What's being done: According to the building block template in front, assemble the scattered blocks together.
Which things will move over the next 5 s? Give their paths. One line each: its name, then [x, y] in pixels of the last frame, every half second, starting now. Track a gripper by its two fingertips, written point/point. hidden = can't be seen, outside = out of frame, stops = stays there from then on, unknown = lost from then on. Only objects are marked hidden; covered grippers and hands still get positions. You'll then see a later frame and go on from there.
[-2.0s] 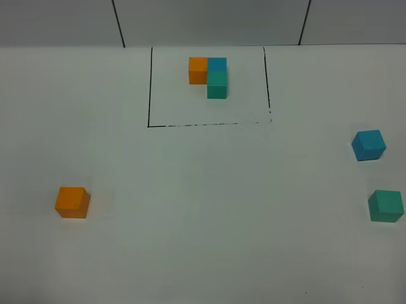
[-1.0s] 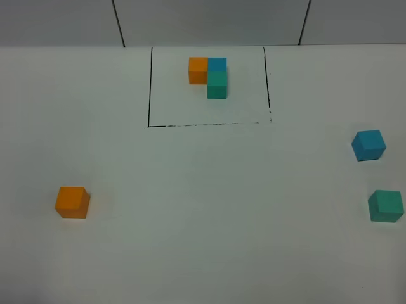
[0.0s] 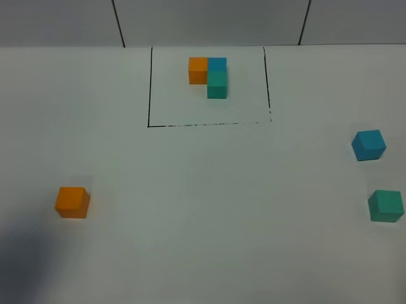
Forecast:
orange cube: [72, 203] [72, 203] [72, 203] [77, 199] [102, 180] [128, 161] [192, 144] [214, 151] stops
left gripper: outside [40, 194]/[5, 189] [83, 198]/[26, 193] [96, 203]/[46, 198] [116, 190]/[83, 176] [136, 177]/[121, 155] [184, 165]/[190, 139] [204, 170]/[213, 146] [206, 170]/[214, 145] [209, 171]/[215, 139] [197, 153]/[195, 117]

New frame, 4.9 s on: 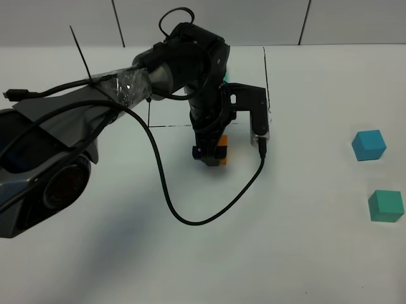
left gripper: [212, 164]/[215, 127] [149, 118]/[131, 86] [81, 99]/[59, 74] [6, 121]/[2, 106] outside outside outside outside outside outside outside

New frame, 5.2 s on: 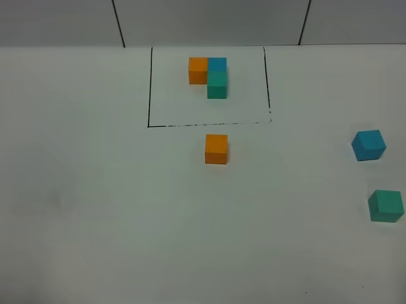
blue cube: [369, 145] [369, 145] [369, 145] [369, 145] [369, 145] [369, 145] [369, 145] [369, 145] [346, 136] [301, 129] [267, 142]
right gripper: outside outside outside [380, 141]/[405, 135] [360, 144]/[405, 137] [353, 147]/[402, 141] [348, 151]/[398, 144] [352, 152]/[392, 146] [339, 148]/[359, 136] [300, 148]/[308, 124] [271, 162]/[272, 137]

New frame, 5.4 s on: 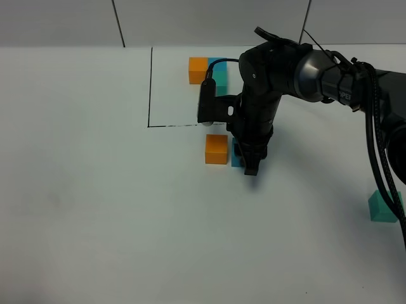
right gripper: [250, 172]/[246, 146] [248, 171]/[244, 144] [248, 171]/[244, 144] [248, 172]/[244, 145] [248, 173]/[244, 146] [248, 174]/[244, 146] [250, 174]/[244, 146] [266, 159]/[269, 130] [350, 170]/[380, 160] [367, 193]/[405, 189] [359, 212]/[405, 208]

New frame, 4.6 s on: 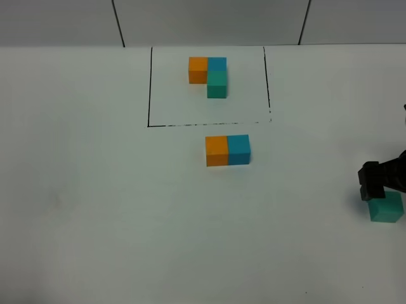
green cube: [386, 206] [386, 206] [386, 206] [385, 209] [355, 208] [298, 195] [252, 178] [244, 175] [241, 173] [239, 172] [239, 170]
right gripper: [366, 199]/[405, 195] [357, 215]/[405, 212] [359, 215]/[405, 212] [366, 217]/[403, 216] [341, 217]/[372, 215] [284, 205]/[314, 202] [238, 187]/[266, 185] [230, 185]/[258, 183] [227, 183]/[255, 181] [225, 181]/[252, 180] [225, 180]/[252, 178]

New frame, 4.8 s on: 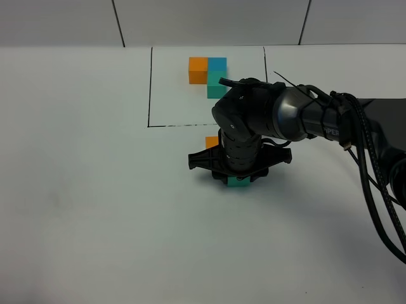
right gripper: [225, 181]/[252, 180] [225, 178]/[252, 176] [224, 177]/[251, 175] [224, 176]/[253, 175] [224, 177]/[260, 174] [249, 148]/[301, 144] [271, 121]/[339, 116] outside outside outside outside

